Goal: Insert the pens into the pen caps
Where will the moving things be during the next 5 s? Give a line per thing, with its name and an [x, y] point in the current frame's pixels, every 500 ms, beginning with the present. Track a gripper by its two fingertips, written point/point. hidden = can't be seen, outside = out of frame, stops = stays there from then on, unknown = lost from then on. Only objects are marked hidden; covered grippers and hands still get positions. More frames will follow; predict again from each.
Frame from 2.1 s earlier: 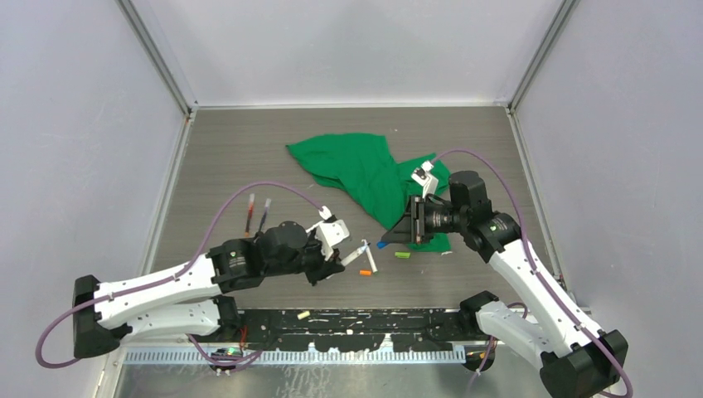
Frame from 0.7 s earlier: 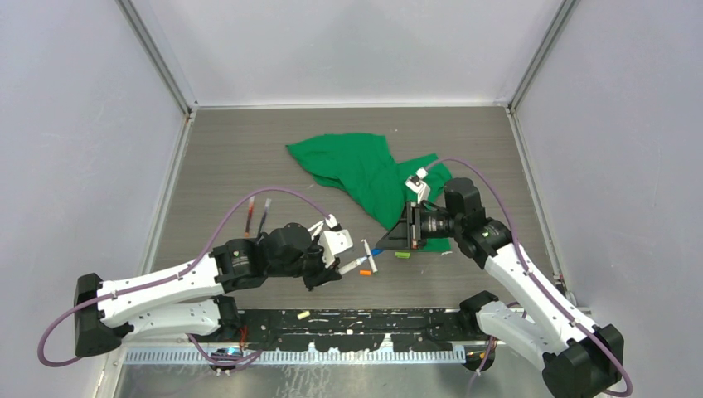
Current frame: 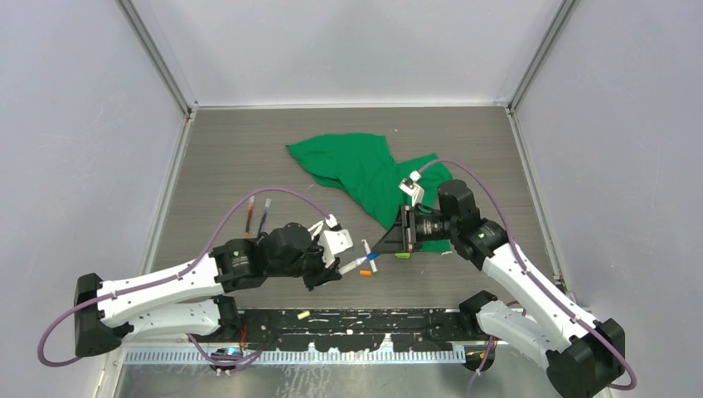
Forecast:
blue pen cap: [372, 256] [368, 259] [367, 259] [365, 262] [363, 264] [361, 267] [366, 261] [361, 246] [352, 230] hidden hidden
white pen with blue tip: [351, 265] [350, 269] [350, 268] [350, 271] [348, 273] [346, 275] [351, 270] [346, 260] [336, 250] [301, 228] [272, 219]
robot's left gripper: [340, 272]/[341, 275] [338, 275]/[340, 278] [340, 271]/[341, 274] [343, 273]/[344, 275] [340, 273]/[341, 276] [339, 277]/[340, 280] [345, 251]/[357, 278] [346, 261]/[357, 279] [355, 273]/[357, 278] [308, 222]/[313, 224] [273, 224]/[278, 224]
robot's right gripper: [373, 250]/[375, 250] [367, 254]/[370, 254] [366, 255]/[369, 255] [365, 257]/[368, 257] [362, 260]/[364, 260] [358, 265]/[361, 264] [367, 254]/[371, 253] [366, 256]/[369, 255] [365, 251]/[368, 250] [377, 221]/[393, 221] [382, 224]/[398, 222]

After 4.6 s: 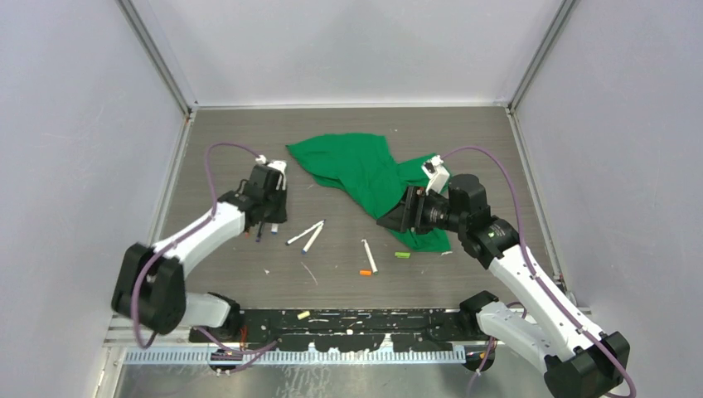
lime green pen cap: [402, 255] [402, 255] [402, 255] [402, 255] hidden hidden [402, 265] hidden hidden hidden [365, 263]
robot's left gripper: [281, 216]/[286, 216] [270, 226]/[276, 226] [260, 225]/[281, 226] [269, 204]/[293, 205] [281, 219]/[300, 221] [278, 220]/[298, 223] [278, 221]/[298, 224] [279, 221]/[298, 225] [279, 222]/[299, 225] [279, 222]/[299, 225] [299, 225]/[316, 228]
robot's right gripper: [378, 221]/[394, 220] [382, 227]/[398, 226] [384, 231]/[400, 230] [393, 248]/[406, 247] [390, 266]/[406, 263] [391, 253]/[407, 250] [388, 257]/[404, 255] [388, 266]/[404, 263] [388, 271]/[401, 269] [390, 272]/[398, 271] [381, 270]/[384, 268]

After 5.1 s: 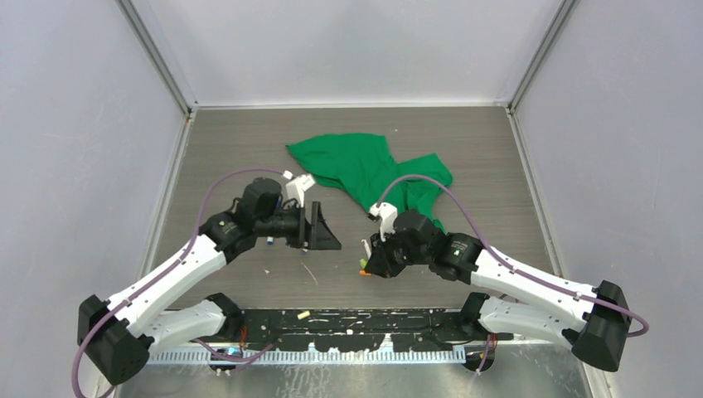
lime green pen cap: [365, 263] [362, 264] [360, 266] [359, 262] [360, 250] [360, 239] [360, 237] [359, 238] [358, 239] [369, 227] [370, 234]
robot's left gripper: [327, 243]/[340, 244] [349, 261]/[355, 259] [346, 268]/[354, 265] [352, 267]/[355, 266] [355, 263]/[356, 262] [353, 235]/[354, 235] [354, 237]/[354, 236] [355, 240]/[355, 239] [354, 241]/[354, 239] [307, 204]/[320, 202] [296, 226]/[307, 231]
robot's right gripper: [367, 269]/[369, 267] [357, 271]/[358, 269] [358, 270]/[359, 268] [357, 271]/[359, 269] [353, 266]/[365, 250] [354, 253]/[359, 246] [361, 245]/[364, 239] [358, 241]/[359, 238] [357, 240]/[357, 238] [374, 220]/[376, 219] [373, 235]/[375, 235]

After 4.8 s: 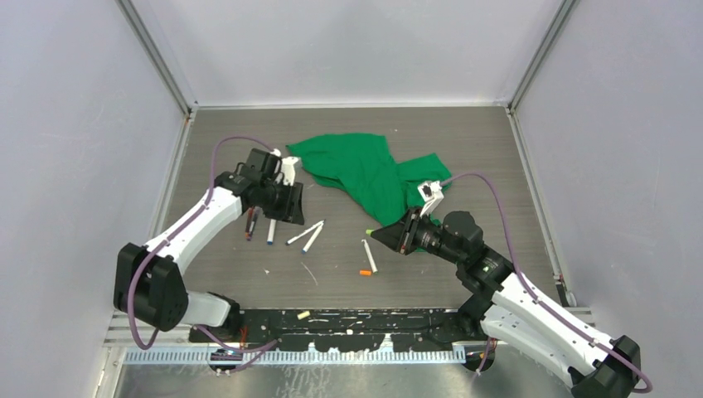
lime green pen cap: [371, 232] [368, 237] [368, 238] [368, 239] [375, 237] [382, 234] [380, 245] [372, 251] [370, 251] hidden hidden
robot's left gripper: [293, 220]/[304, 223] [290, 234]/[300, 239] [293, 236]/[302, 240] [298, 240]/[300, 241] [297, 234]/[299, 235] [320, 250]/[322, 252] [330, 260]/[330, 263] [334, 264]/[334, 267] stops
robot's right gripper: [373, 232]/[376, 231] [370, 237]/[372, 236] [369, 237]/[371, 236] [369, 239]/[371, 238] [378, 233]/[381, 233] [384, 232]/[386, 232] [382, 245]/[383, 244] [374, 249]/[376, 248] [372, 250]/[373, 250] [366, 255]/[368, 255] [364, 259]/[366, 259]

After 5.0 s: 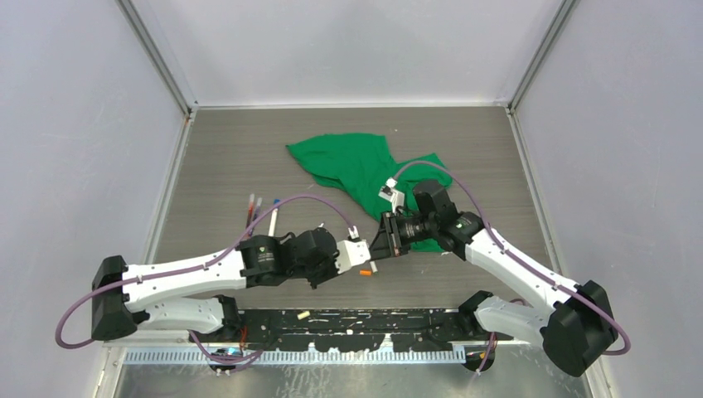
white pen with blue tip: [271, 225] [271, 225] [271, 225] [271, 225] [271, 225] [271, 225] [271, 225] [270, 225] [257, 224] [256, 224] hidden
lime green pen cap: hidden hidden hidden [364, 259] hidden [317, 220] [306, 215] [290, 209] [284, 209] hidden hidden
white pen: hidden hidden hidden hidden hidden [303, 246] [295, 239] [283, 229] [272, 227] [271, 227] hidden
robot's left gripper: [336, 268]/[337, 271] [336, 273]/[337, 275] [344, 256]/[352, 283] [336, 255]/[345, 275] [346, 266]/[349, 271] [324, 256]/[326, 258] [288, 240]/[290, 240] [276, 230]/[286, 229] [263, 229]/[276, 227] [286, 225]/[304, 226] [302, 244]/[319, 250]
robot's right gripper: [364, 259]/[366, 259] [361, 266]/[363, 266] [364, 257]/[367, 256] [366, 261]/[368, 260] [364, 260]/[366, 259] [375, 231]/[390, 227] [384, 228]/[400, 225] [386, 230]/[403, 228] [388, 242]/[403, 240] [368, 273]/[380, 268] [365, 272]/[377, 268]

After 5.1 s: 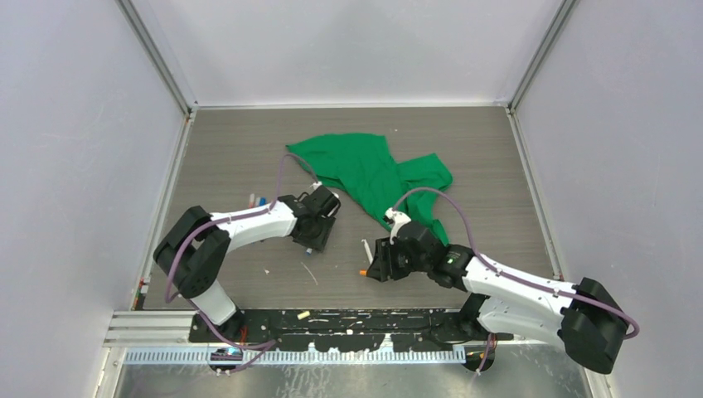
white pen: [315, 237] [329, 236] [344, 234] [348, 237] [350, 238] [351, 238] [320, 215] [307, 210] [305, 214] stops
robot's left gripper: [308, 245]/[319, 249] [312, 253]/[314, 253] [339, 242]/[340, 244] [345, 249]/[346, 250] [345, 245]/[352, 255] [354, 247]/[356, 250] [332, 238]/[334, 239] [298, 218]/[301, 219] [306, 229]/[308, 231] stops
robot's right gripper: [368, 273]/[379, 269] [368, 259]/[383, 256] [354, 233]/[366, 226] [347, 231]/[356, 226] [347, 230]/[349, 228] [347, 228]/[350, 226] [356, 239]/[373, 231] [357, 279]/[370, 270] [356, 280]/[370, 272] [351, 280]/[364, 272] [354, 269]/[366, 262]

